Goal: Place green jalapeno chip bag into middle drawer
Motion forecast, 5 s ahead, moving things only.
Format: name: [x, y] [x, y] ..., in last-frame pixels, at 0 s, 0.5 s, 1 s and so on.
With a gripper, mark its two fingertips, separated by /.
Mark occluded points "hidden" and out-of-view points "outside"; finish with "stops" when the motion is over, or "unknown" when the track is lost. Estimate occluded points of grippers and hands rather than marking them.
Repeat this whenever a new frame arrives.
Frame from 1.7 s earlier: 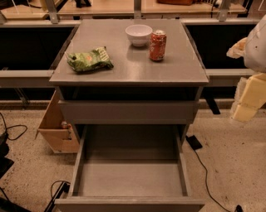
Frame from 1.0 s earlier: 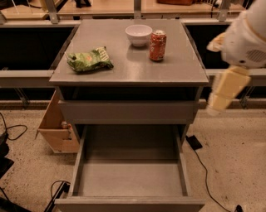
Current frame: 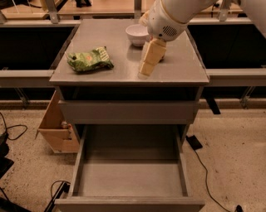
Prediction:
green jalapeno chip bag: [89, 60] [89, 60] [89, 60] [89, 60] [89, 60] [86, 56] [85, 54] stops
robot gripper: [143, 76]/[140, 22] [130, 74]/[128, 27] [118, 71]/[116, 32] [102, 72]/[98, 36] [87, 68]/[84, 36] [85, 59]/[84, 45] [85, 59]/[84, 46] [86, 64]/[84, 40] [86, 69]/[83, 35] [84, 73]/[80, 36] [79, 67]/[79, 46]

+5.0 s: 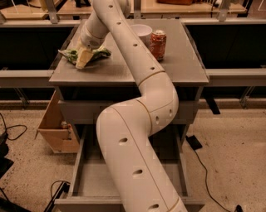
green jalapeno chip bag: [84, 55] [84, 55] [88, 54] [94, 53] [101, 52] [101, 48] [102, 44] [106, 58] [114, 106] [120, 154] [117, 180]
robot gripper: [79, 67]/[79, 46] [79, 62]/[79, 50] [83, 58]/[83, 50] [89, 56]/[88, 47] [95, 54]/[94, 45] [96, 49]/[96, 39] [97, 44]/[99, 33] [100, 57]/[103, 46] [108, 107]/[111, 96] [113, 155]/[116, 145] [111, 181]/[113, 172]

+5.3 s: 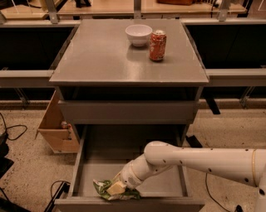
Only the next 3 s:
green jalapeno chip bag: [115, 190] [117, 190] [121, 190] stops
robot gripper: [108, 192]/[111, 182] [107, 194]/[112, 181] [106, 199]/[114, 177] [106, 206]/[118, 172] [104, 207]/[118, 167] [110, 210]/[120, 161] [118, 208]/[125, 144]

